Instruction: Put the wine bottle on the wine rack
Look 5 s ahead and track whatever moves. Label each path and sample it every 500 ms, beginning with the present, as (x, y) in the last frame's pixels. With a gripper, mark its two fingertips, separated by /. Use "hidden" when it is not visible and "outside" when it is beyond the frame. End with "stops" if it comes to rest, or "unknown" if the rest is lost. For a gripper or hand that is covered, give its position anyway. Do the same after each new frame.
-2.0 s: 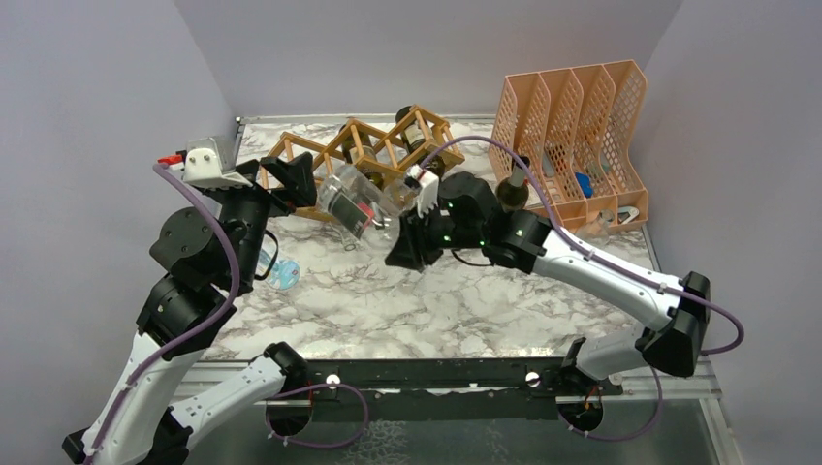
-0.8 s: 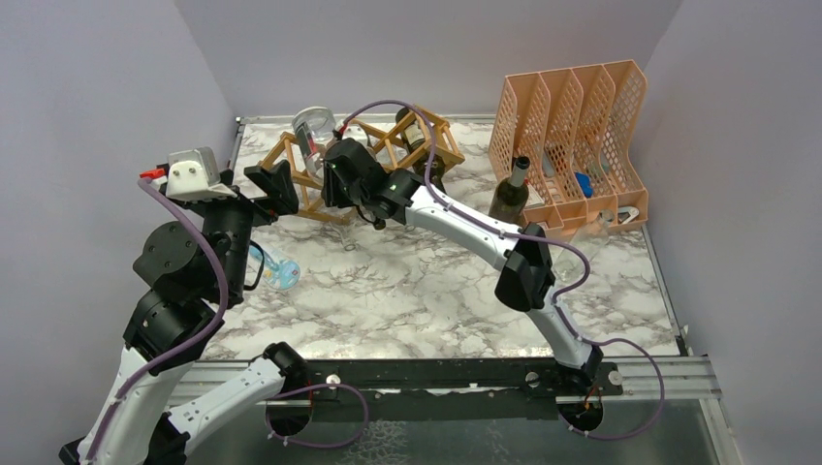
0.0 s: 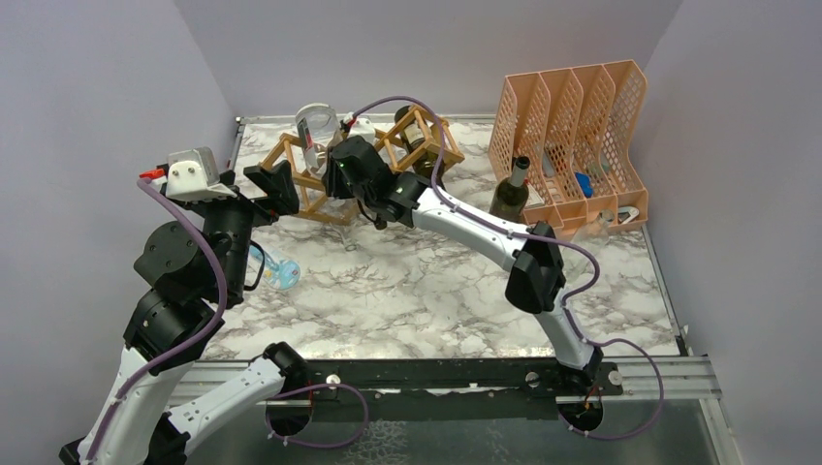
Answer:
robot's left gripper: (235, 169)/(287, 161) (236, 169)/(288, 161) (244, 171)/(296, 164) (246, 172)/(297, 165) (247, 173)/(298, 166) (248, 173)/(299, 166) (251, 172)/(302, 165) (252, 172)/(303, 165) (252, 172)/(303, 165) (293, 183)/(341, 188) (328, 196)/(371, 209)
robot's right gripper: (325, 180)/(337, 179) (328, 184)/(348, 182) (321, 200)/(340, 195) (320, 208)/(337, 204) (329, 205)/(340, 202) (337, 203)/(348, 201) (340, 209)/(352, 207) (343, 213)/(354, 211) (341, 219)/(371, 212) (414, 180)/(450, 172) (496, 148)/(538, 149)

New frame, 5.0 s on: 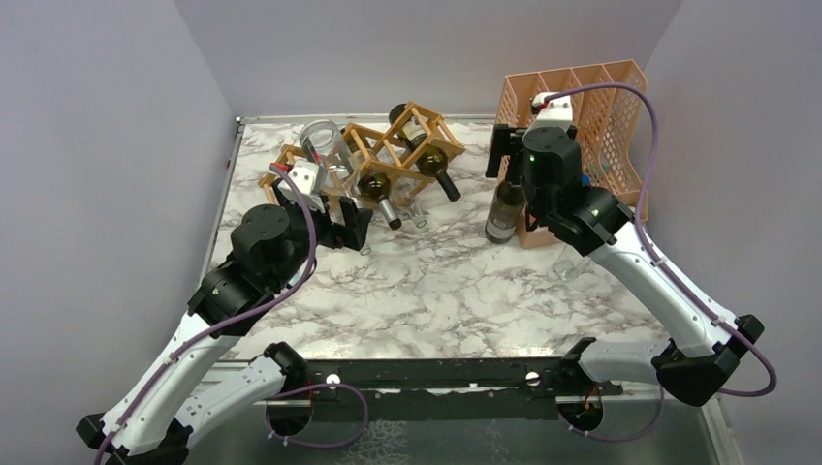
green wine bottle with brown label: (509, 203) (509, 203) (502, 212) (482, 229) (476, 243) (475, 246) (474, 245) (479, 234) (485, 223) (483, 213) (477, 208)
robot's left gripper: (328, 196)/(371, 209) (341, 197)/(381, 211) (369, 200)/(404, 219) (419, 211)/(445, 232) (452, 240)/(470, 268) (462, 246)/(477, 274) (466, 247)/(478, 276) (462, 236)/(473, 269) (474, 197)/(478, 230) (479, 172)/(472, 192) (483, 177)/(473, 195)
robot's right gripper: (496, 148)/(538, 149) (499, 169)/(526, 170) (510, 175)/(522, 175) (493, 190)/(503, 187) (489, 202)/(497, 199) (488, 204)/(496, 201) (486, 208)/(493, 205) (490, 212)/(510, 198) (516, 210)/(540, 192) (512, 248)/(535, 233) (501, 263)/(514, 254)

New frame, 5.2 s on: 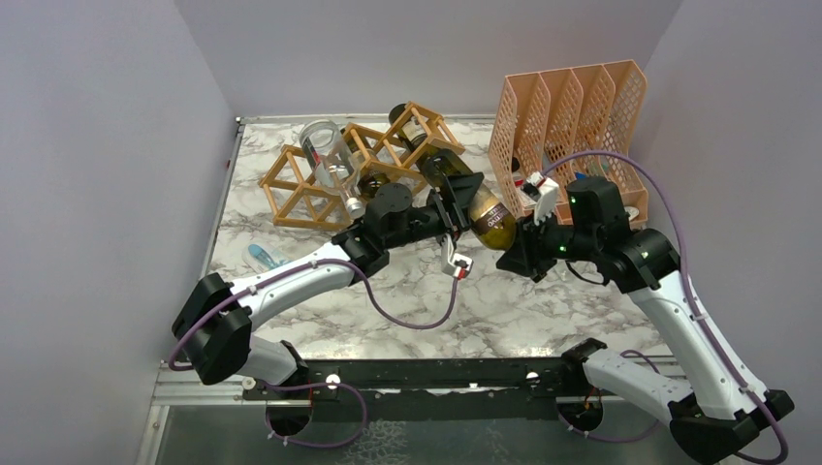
green wine bottle with brown label: (475, 206) (492, 188) (510, 175) (477, 205) (455, 212) (422, 212) (360, 246) (341, 273) (335, 254) (326, 240) (320, 232)
robot's left gripper: (483, 177)/(473, 195) (484, 165)/(474, 189) (459, 115)/(476, 156) (429, 89)/(472, 121) (364, 91)/(408, 104) (274, 93)/(327, 89) (224, 106)/(280, 94) (237, 114)/(292, 105) (245, 125)/(296, 117) (249, 168)/(288, 157) (268, 192)/(296, 183)
robot's right gripper: (499, 262)/(506, 257) (507, 248)/(516, 244) (516, 237)/(526, 235) (499, 276)/(506, 271) (485, 276)/(488, 269) (453, 272)/(456, 265) (393, 301)/(399, 294) (367, 323)/(375, 318) (347, 299)/(356, 295) (339, 293)/(349, 291) (328, 286)/(338, 283)

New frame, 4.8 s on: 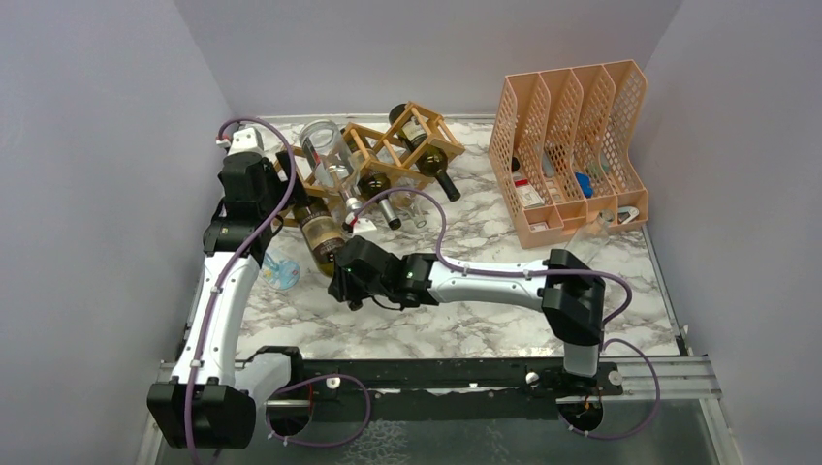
green wine bottle with brown label: (321, 235) (317, 228) (315, 222) (315, 220) (316, 218) (321, 212) (321, 211) (321, 211) (327, 210) stops
robot's left gripper: (262, 192)/(297, 181) (276, 188)/(297, 182) (280, 188)/(299, 182) (282, 188)/(300, 183) (287, 189)/(305, 184) (295, 189)/(312, 185) (296, 189)/(313, 185) (296, 190)/(313, 185) (299, 183)/(321, 179) stops
robot's right gripper: (331, 290)/(341, 287) (326, 281)/(337, 279) (326, 270)/(337, 266) (333, 269)/(343, 265) (340, 269)/(350, 264) (347, 265)/(357, 259) (337, 256)/(351, 247) (331, 256)/(352, 241) (332, 257)/(358, 239) (351, 268)/(377, 249) (356, 281)/(377, 266)

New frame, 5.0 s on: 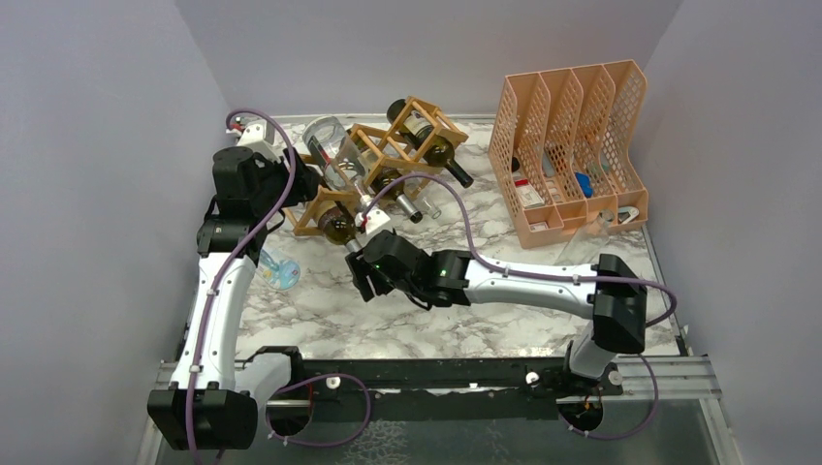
robot's left gripper: (295, 179)/(318, 175) (294, 180)/(318, 176) (293, 178)/(317, 175) (293, 179)/(319, 177) (293, 179)/(319, 178) (293, 179)/(320, 178) (293, 179)/(320, 178) (293, 180)/(321, 178) (311, 202)/(328, 203) (313, 197)/(319, 197) (306, 187)/(312, 186)
robot's right gripper: (356, 280)/(378, 265) (358, 270)/(367, 264) (355, 275)/(378, 258) (374, 215)/(401, 202) (355, 207)/(380, 195) (363, 209)/(374, 202) (373, 206)/(383, 199) (375, 222)/(398, 207) (393, 212)/(420, 198) (425, 205)/(454, 194) (489, 180)/(522, 180)

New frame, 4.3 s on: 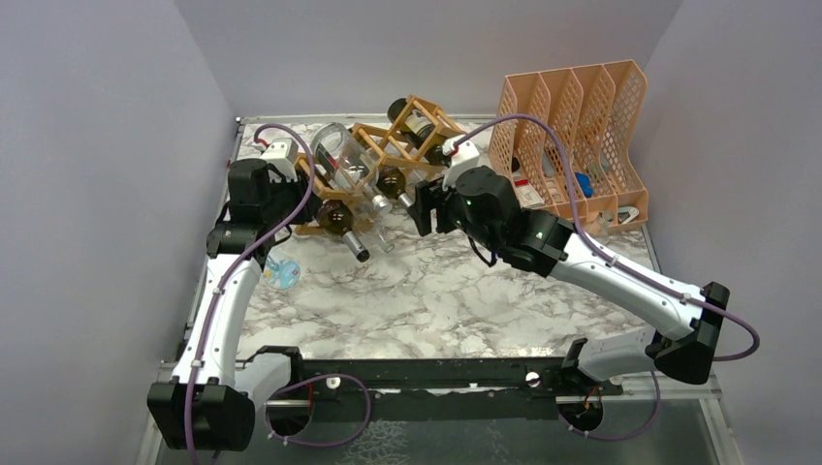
green wine bottle with brown label: (327, 209) (325, 202) (323, 195) stops
clear unlabeled glass bottle: (581, 249) (581, 249) (581, 249) (580, 249) (575, 250) (546, 255) (508, 262) (494, 263) (485, 262) (479, 256) (488, 227)
robot's left gripper: (315, 201)/(322, 201) (308, 193)/(313, 193) (305, 183)/(314, 182) (308, 175)/(323, 175) (317, 174)/(334, 175) (358, 166)/(380, 177) (448, 220)/(466, 245) (463, 256)/(480, 284) (473, 270)/(482, 290) (466, 251)/(473, 275) (472, 204)/(469, 229)
robot's right gripper: (410, 208)/(438, 196) (450, 193)/(481, 187) (551, 174)/(586, 181) (588, 199)/(622, 212) (602, 214)/(613, 219) (566, 212)/(578, 214) (528, 220)/(538, 221) (513, 224)/(522, 223) (504, 223)/(511, 220) (500, 224)/(519, 212) (513, 214)/(532, 196)

